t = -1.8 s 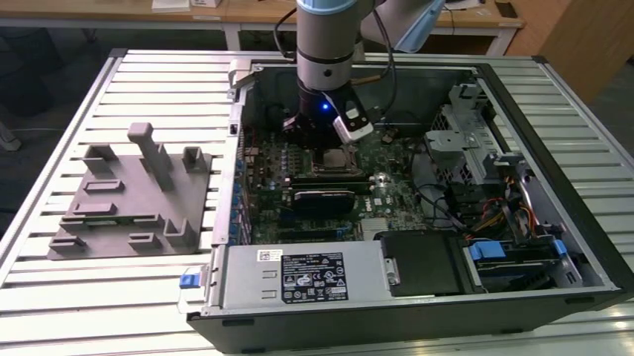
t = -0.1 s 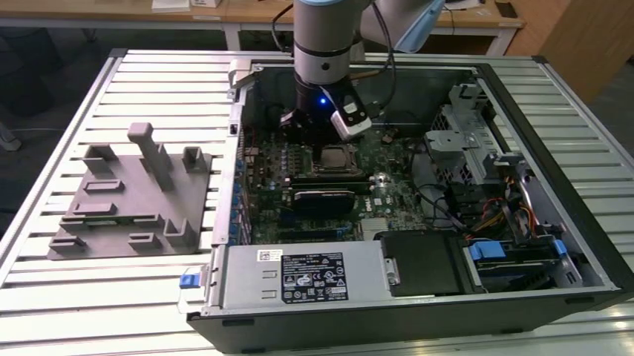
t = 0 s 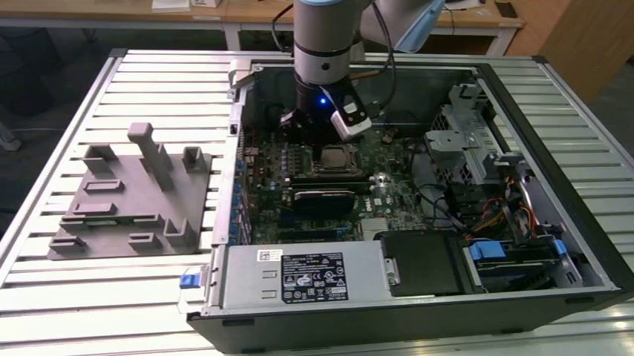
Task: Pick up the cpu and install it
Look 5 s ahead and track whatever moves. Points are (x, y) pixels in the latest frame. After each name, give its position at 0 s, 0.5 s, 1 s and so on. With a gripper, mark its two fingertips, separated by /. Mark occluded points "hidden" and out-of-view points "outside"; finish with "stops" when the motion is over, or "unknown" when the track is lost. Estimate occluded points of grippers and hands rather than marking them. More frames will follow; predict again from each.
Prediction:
gripper: (317, 161)/(317, 161) (317, 155)/(317, 155) (317, 152)/(317, 152) (318, 152)/(318, 152) (325, 152)/(325, 152) (334, 152)/(333, 152) stops

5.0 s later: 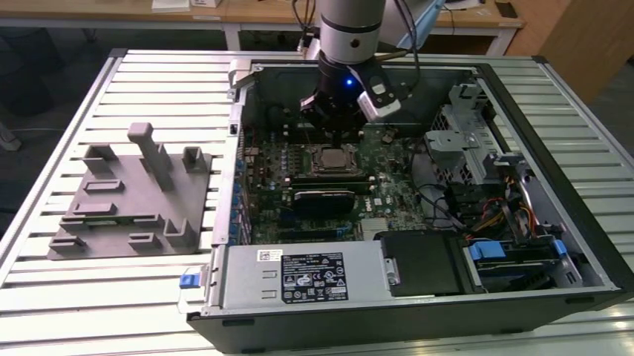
gripper: (335, 149)/(334, 149) (328, 150)/(327, 150) (319, 150)/(319, 150) (311, 150)/(311, 150) (305, 150)/(304, 150) (301, 147)/(301, 147) (298, 143)/(298, 143) (296, 138)/(296, 138) (295, 134)/(295, 134) stops

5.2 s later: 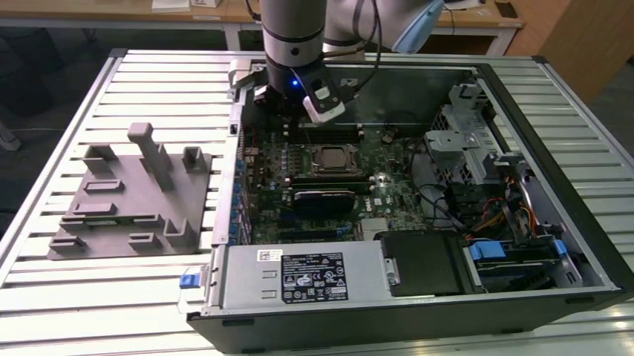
metal CPU socket lever: (306, 135) (307, 135) (310, 134) (316, 134) (328, 137) stops
gripper: (296, 131)/(295, 131) (298, 131)/(297, 131) (304, 131)/(303, 131) (312, 130)/(311, 130) (318, 130)/(318, 130) (318, 130)/(318, 130) (320, 131)/(319, 131) (322, 133)/(321, 133) (324, 134)/(323, 134) (326, 135)/(326, 135) (330, 136)/(329, 136)

